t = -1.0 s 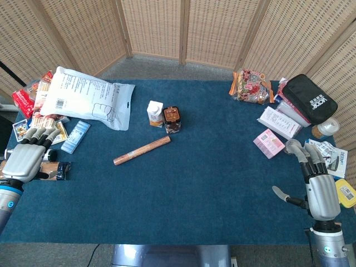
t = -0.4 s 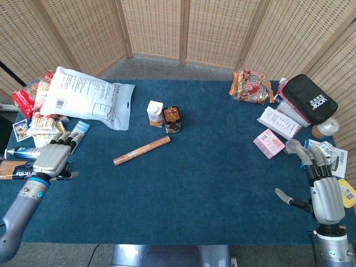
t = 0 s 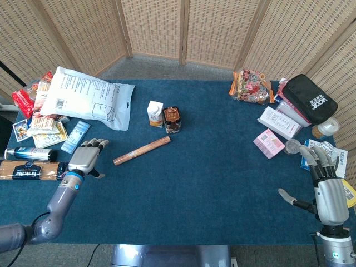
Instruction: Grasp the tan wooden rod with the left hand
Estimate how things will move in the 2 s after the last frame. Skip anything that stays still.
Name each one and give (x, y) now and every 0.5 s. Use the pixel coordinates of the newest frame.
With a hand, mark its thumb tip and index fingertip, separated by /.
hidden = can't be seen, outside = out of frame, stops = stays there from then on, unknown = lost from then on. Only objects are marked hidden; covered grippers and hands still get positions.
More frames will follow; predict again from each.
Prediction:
left hand: (104, 175)/(108, 141) (121, 168)/(123, 136) (134, 167)/(137, 139) (136, 167)/(136, 147) (135, 164)/(133, 149)
right hand: (279, 190)/(301, 147) (281, 190)/(304, 146) (283, 189)/(305, 146) (285, 189)/(309, 146) (285, 189)/(310, 147)

